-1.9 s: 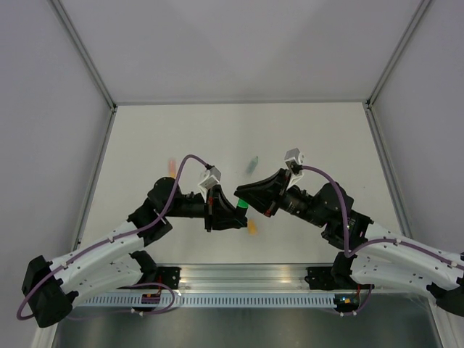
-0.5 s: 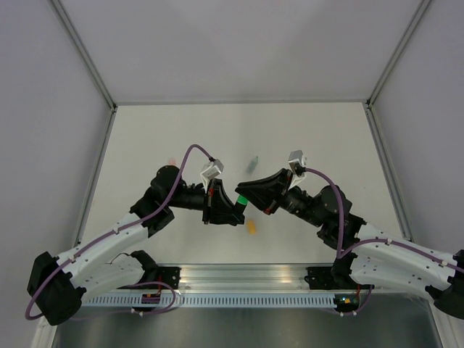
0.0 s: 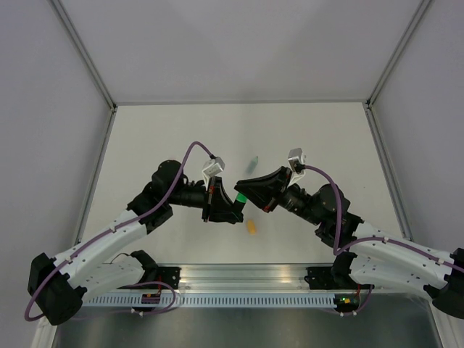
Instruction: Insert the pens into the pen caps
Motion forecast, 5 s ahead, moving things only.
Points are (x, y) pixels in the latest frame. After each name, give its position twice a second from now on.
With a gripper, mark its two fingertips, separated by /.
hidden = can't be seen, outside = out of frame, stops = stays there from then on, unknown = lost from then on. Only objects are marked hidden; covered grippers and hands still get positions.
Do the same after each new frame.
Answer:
black highlighter body: (238, 205) (239, 202) (234, 195) (227, 194) (228, 205) (229, 218) hidden hidden hidden (228, 223) (228, 224)
bright green cap: (242, 196) (243, 193) (237, 183) (229, 182) (230, 193) (233, 207) hidden (233, 212) hidden (231, 214) (230, 214)
robot's left gripper: (243, 213)/(243, 215) (245, 210)/(245, 212) (241, 211)/(241, 212) (237, 199)/(237, 201) (235, 204)/(236, 206) (240, 223)/(240, 226) (239, 225)/(238, 227) stops
robot's right gripper: (234, 189)/(235, 188) (236, 184)/(236, 183) (232, 191)/(234, 187) (224, 181)/(241, 164) (243, 191)/(259, 173) (232, 198)/(241, 185) (223, 210)/(226, 203) (219, 213)/(225, 198) (215, 210)/(220, 197) (215, 203)/(217, 196) (213, 203)/(214, 201)

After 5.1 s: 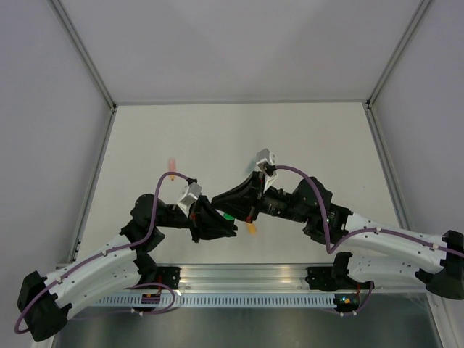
black highlighter body: (228, 224) (227, 225) (228, 221) (229, 221) (228, 227) (227, 227) (226, 226) (225, 221) (224, 196) (226, 198) (232, 200)
bright green cap: (230, 214) (229, 215) (229, 210) (231, 211) (231, 216) (231, 217) (230, 216) (229, 211) (226, 184) (227, 186) hidden
robot's left gripper: (237, 229)/(237, 231) (235, 230)/(235, 232) (236, 226)/(236, 227) (235, 226)/(236, 227) (235, 232)/(235, 234) (232, 231)/(232, 233) (231, 231)/(231, 233) (232, 229)/(232, 230) (230, 198)/(230, 199) (231, 205)/(233, 205) (224, 202)/(236, 200)
robot's right gripper: (211, 203)/(212, 201) (211, 203)/(211, 202) (212, 200)/(212, 198) (215, 200)/(216, 199) (214, 208)/(215, 206) (215, 209)/(215, 207) (214, 206)/(214, 205) (213, 201)/(214, 199) (239, 160)/(255, 157) (268, 176)/(288, 173) (268, 181)/(289, 177)

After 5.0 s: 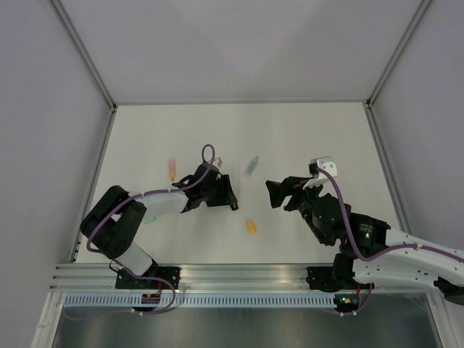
pale green highlighter: (252, 166) (252, 166) hidden hidden (257, 174) (239, 182) (228, 186) (227, 186) (227, 190) (226, 196) (223, 199)
robot's left gripper: (225, 202)/(236, 200) (207, 180)/(229, 179) (190, 181)/(212, 180) (188, 180)/(209, 179) (199, 185)/(219, 186) (209, 184)/(224, 181) (218, 186)/(229, 184) (225, 185)/(226, 185) (228, 188)/(228, 188) (226, 194)/(226, 194) (224, 196)/(224, 196)
robot's right gripper: (268, 181)/(289, 177) (254, 157)/(273, 157) (241, 161)/(256, 164) (248, 166)/(258, 167) (255, 174)/(260, 173) (246, 183)/(251, 182) (227, 192)/(231, 190) (225, 193)/(229, 191) (220, 197)/(231, 191) (215, 208)/(219, 203) (213, 214)/(215, 211)

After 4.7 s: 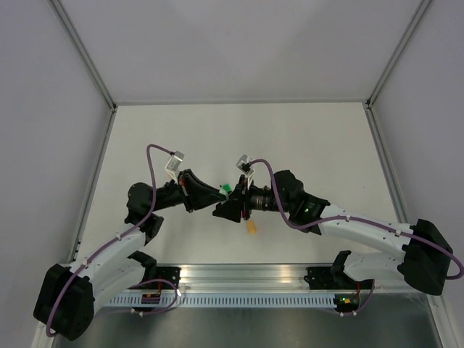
pale green highlighter: (225, 198) (223, 200) (222, 201) (223, 202) (224, 203) (250, 171) (254, 169) (254, 170) (253, 170) stops
robot's left gripper: (225, 194)/(225, 194) (223, 197)/(223, 197) (223, 199)/(223, 199) (222, 199)/(222, 199) (222, 192)/(223, 199) (196, 167)/(211, 162) (151, 211)/(156, 189) (152, 226)/(152, 208) (151, 230)/(149, 213) (151, 230)/(149, 216) (149, 224)/(149, 221)
robot's right gripper: (214, 212)/(217, 206) (213, 215)/(214, 212) (213, 218)/(214, 215) (215, 220)/(215, 216) (215, 218)/(216, 216) (241, 185)/(242, 184) (246, 182)/(248, 181) (246, 182)/(248, 181) (245, 183)/(247, 182) stops

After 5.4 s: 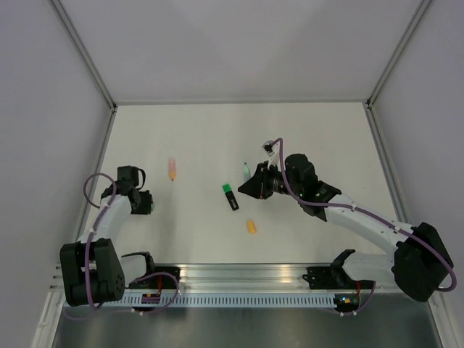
pale green highlighter: (247, 175) (226, 198) (225, 196) (227, 193) (227, 192) (229, 193) (230, 190) (230, 188) (228, 195) (228, 205) (229, 206)
pale green cap: (152, 207) (203, 159) (206, 163) (216, 171) (221, 175) (222, 179) (225, 179) (227, 178) (225, 185) (225, 195) (226, 197)
robot's left gripper: (150, 209)/(151, 205) (201, 159)/(204, 156) (206, 163)/(209, 162) (216, 172)/(219, 172) (222, 177)/(225, 176) (222, 181)/(225, 180) (224, 188)/(229, 187) (219, 191)/(233, 193) (214, 172)/(225, 178) (229, 179)/(231, 181) (231, 187)/(231, 188)
robot's right gripper: (240, 189)/(241, 188) (222, 213)/(223, 211) (220, 209)/(221, 208) (221, 205)/(223, 204) (222, 205)/(223, 203) (224, 204)/(226, 203) (226, 202)/(228, 201) (227, 201)/(228, 199) (221, 212)/(222, 209) (220, 216)/(221, 214) (224, 220)/(224, 218)

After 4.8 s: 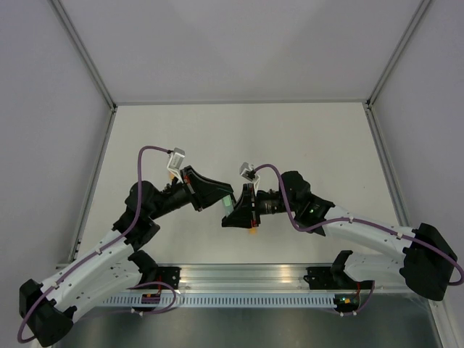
pale green highlighter: (229, 210) (228, 199) (225, 190) (241, 181) (253, 187) (249, 189) (249, 191) stops
pale green cap: (227, 200) (223, 191) (219, 181) (236, 171) (250, 178) (244, 181) stops
robot's left gripper: (232, 188)/(233, 189) (226, 180)/(227, 181) (223, 169)/(223, 170) (205, 148)/(226, 151) (197, 182)/(220, 182) (196, 174)/(219, 176) (196, 174)/(219, 175) (196, 174)/(218, 175) (187, 173)/(211, 172) (153, 162)/(173, 155) (161, 150)/(178, 149)
robot's right gripper: (222, 222)/(223, 220) (225, 210)/(225, 208) (221, 201)/(221, 199) (236, 193)/(238, 191) (253, 197)/(255, 196) (249, 194)/(253, 193) (250, 193)/(260, 191) (250, 211)/(261, 207) (252, 222)/(263, 217) (251, 213)/(262, 207) (250, 215)/(260, 208)

